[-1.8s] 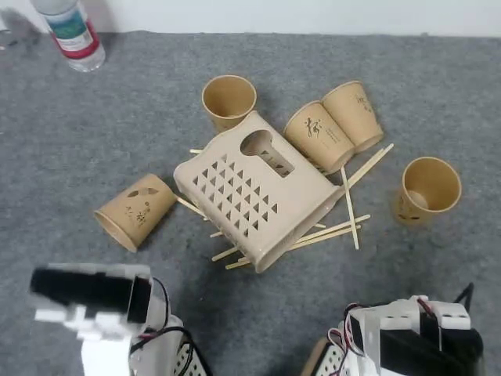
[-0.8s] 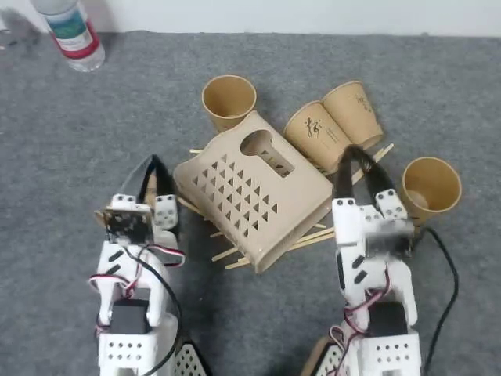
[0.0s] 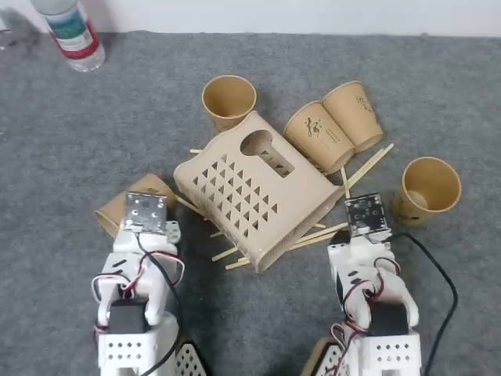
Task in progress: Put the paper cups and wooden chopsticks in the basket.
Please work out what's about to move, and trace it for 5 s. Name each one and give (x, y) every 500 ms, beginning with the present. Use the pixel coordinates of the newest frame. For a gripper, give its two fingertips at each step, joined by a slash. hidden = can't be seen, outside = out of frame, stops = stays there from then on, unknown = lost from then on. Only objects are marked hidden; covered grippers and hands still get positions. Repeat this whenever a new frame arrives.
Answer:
left gripper: (149, 219)/(155, 219) (155, 217)/(175, 218) (162, 215)/(196, 216) (173, 212)/(203, 213) (185, 213)/(195, 213) (175, 206)/(183, 205) (163, 190)/(169, 189) (159, 197)/(166, 196) (135, 186)/(141, 185) (48, 202)/(50, 200) (3, 109)/(10, 106)
right gripper: (341, 232)/(349, 229) (341, 223)/(359, 228) (341, 214)/(368, 228) (341, 208)/(369, 222) (340, 208)/(357, 213) (336, 209)/(344, 211) (367, 196)/(373, 195) (347, 208)/(353, 207) (353, 198)/(359, 196) (401, 173)/(419, 161) (447, 58)/(462, 52)

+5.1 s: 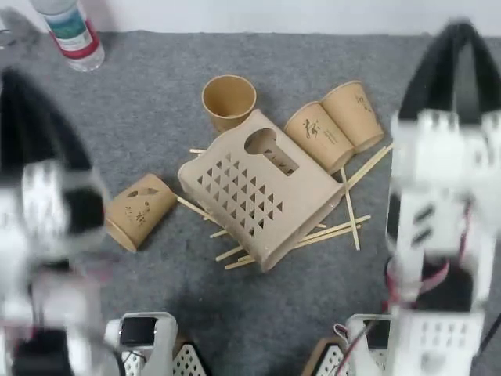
left gripper: (4, 72)/(13, 69) (114, 78)/(121, 78) (132, 109)/(142, 110) (151, 140)/(162, 142) (160, 166)/(172, 171) (161, 175)/(172, 183) (152, 165)/(164, 168) (134, 183)/(146, 185) (104, 186)/(115, 185) (83, 183)/(93, 179) (84, 181)/(94, 177)
right gripper: (454, 23)/(466, 21) (391, 98)/(403, 98) (380, 129)/(393, 129) (369, 160)/(384, 160) (360, 182)/(377, 182) (354, 192)/(371, 192) (355, 193)/(373, 192) (328, 186)/(346, 181) (289, 149)/(310, 138) (264, 149)/(287, 134) (258, 148)/(282, 131)

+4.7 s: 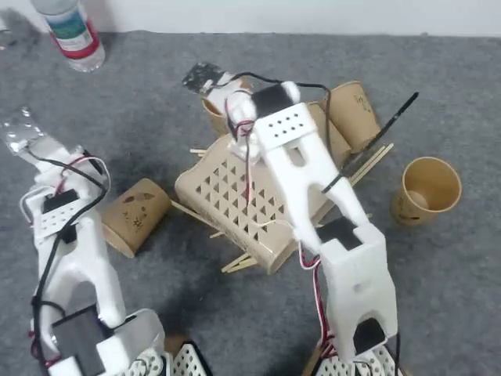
beige plastic basket: (258, 193) (260, 191) (262, 189) (264, 186) (263, 188) (262, 190) (259, 192) (243, 153) (242, 135) (285, 186) (284, 175)
wooden chopstick: (278, 235) (278, 235) (278, 235) (278, 235) (278, 237) (278, 239) (279, 241) (265, 222) (265, 222) hidden hidden
left gripper: (74, 182)/(85, 177) (91, 181)/(101, 177) (107, 181)/(117, 177) (123, 180)/(134, 176) (123, 181)/(134, 177) (123, 182)/(134, 178) (123, 182)/(134, 178) (123, 182)/(134, 178) (123, 182)/(134, 178) (119, 176)/(131, 173) (101, 150)/(117, 146)
right gripper: (254, 149)/(278, 132) (260, 148)/(284, 131) (266, 146)/(290, 130) (272, 145)/(296, 129) (268, 148)/(290, 133) (263, 152)/(285, 136) (264, 150)/(282, 135) (261, 107)/(282, 92) (285, 66)/(305, 43) (353, 107)/(365, 70) (342, 119)/(356, 91)

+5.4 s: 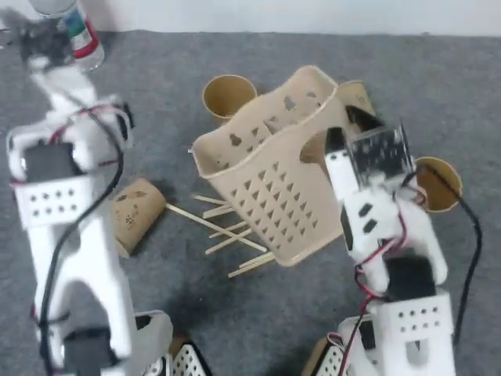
beige plastic basket: (283, 167) (287, 177) (288, 167) (294, 162) (296, 162) (298, 161) (297, 159) (290, 152) (288, 147) (279, 133) (273, 141)
brown paper cup: (352, 117) (352, 117) (352, 117) (352, 117) (352, 117) (352, 117) (352, 117) (352, 117) (352, 117) (354, 115) (367, 108)
left gripper: (86, 129)/(106, 125) (153, 125)/(190, 129) (160, 129)/(202, 133) (180, 150)/(221, 155) (193, 154)/(227, 158) (205, 158)/(234, 162) (212, 159)/(235, 162) (201, 151)/(221, 154) (209, 149)/(223, 153) (209, 142)/(221, 146) (206, 140)/(218, 144)
right gripper: (334, 129)/(349, 107) (336, 137)/(348, 114) (333, 129)/(346, 105) (330, 119)/(345, 96) (326, 121)/(340, 97) (321, 124)/(335, 99) (319, 124)/(333, 99) (328, 120)/(342, 96) (329, 121)/(344, 96) (329, 129)/(347, 102) (317, 147)/(340, 125)

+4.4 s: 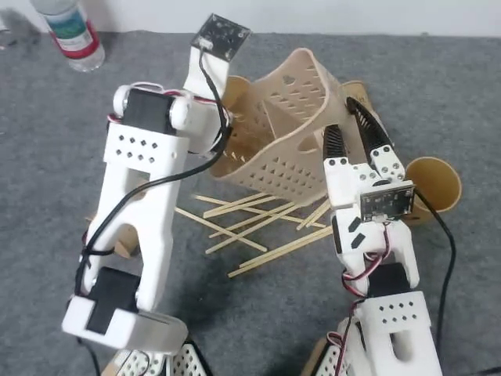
beige plastic basket: (280, 132) (274, 139) (268, 147) (266, 155) (270, 163) (270, 161) (270, 159) (267, 167) (264, 176) (267, 178) (267, 183)
brown paper cup: (352, 117) (365, 109) (378, 102) (383, 99) (376, 102) stops
wooden chopstick: (216, 227) (216, 227) (216, 227) (217, 231) (218, 239) stops
wooden chopstick: (265, 222) (265, 222) (265, 222) (267, 227) (272, 240) (274, 243) (275, 246) (284, 252) (294, 258) (295, 261) (294, 262)
wooden chopstick: (265, 200) (265, 200) (265, 200) (267, 204) (274, 216) (273, 215) (273, 213) (272, 217) (272, 222) stops
wooden chopstick: (270, 214) (270, 214) (270, 214) (272, 217) (276, 226) (276, 227) (277, 228) (277, 232) (277, 236) (278, 241) (278, 244)
left gripper: (210, 143)/(222, 146) (207, 140)/(219, 144) (204, 138)/(216, 142) (205, 136)/(216, 139) (211, 132)/(222, 136) (209, 131)/(220, 135) (206, 130)/(217, 134) (199, 136)/(212, 139) (192, 143)/(205, 145) (200, 147)/(212, 150) (203, 149)/(215, 152)
right gripper: (331, 125)/(348, 98) (320, 144)/(342, 121) (308, 162)/(335, 143) (301, 178)/(334, 160) (301, 192)/(343, 167) (297, 193)/(338, 169) (293, 195)/(334, 170) (293, 194)/(333, 171) (295, 193)/(333, 171) (294, 192)/(336, 169) (288, 195)/(335, 163)

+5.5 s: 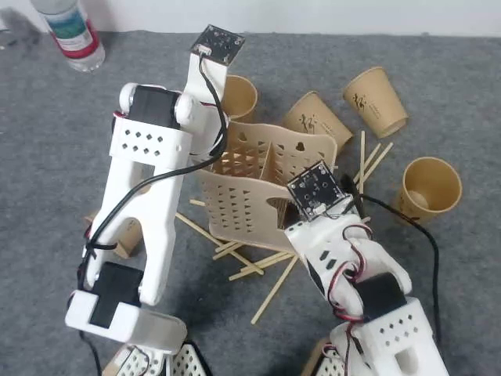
beige plastic basket: (266, 187) (267, 204) (258, 196) (268, 182) (269, 187) (264, 194) (261, 193) (251, 190) stops
wooden chopstick: (271, 227) (271, 241) (267, 238) (265, 231) (263, 233) (264, 241) (261, 250) (260, 247) (257, 244) stops
wooden chopstick: (278, 244) hidden (278, 258) (281, 258) (279, 258) (274, 259) (268, 263) (277, 266) stops
left gripper: (204, 150)/(215, 153) (207, 156)/(219, 160) (202, 149)/(214, 153) (204, 149)/(216, 152) (205, 150)/(217, 154) (203, 151)/(215, 155) (201, 149)/(213, 153) (188, 148)/(200, 151) stops
right gripper: (290, 203)/(344, 175) (300, 226)/(361, 187) (279, 223)/(330, 182) (300, 194)/(363, 151) (301, 197)/(367, 150) (303, 229)/(361, 174) (324, 257)/(355, 208) (361, 205)/(422, 184) (375, 160)/(444, 154) (326, 149)/(390, 136) (296, 164)/(348, 149)

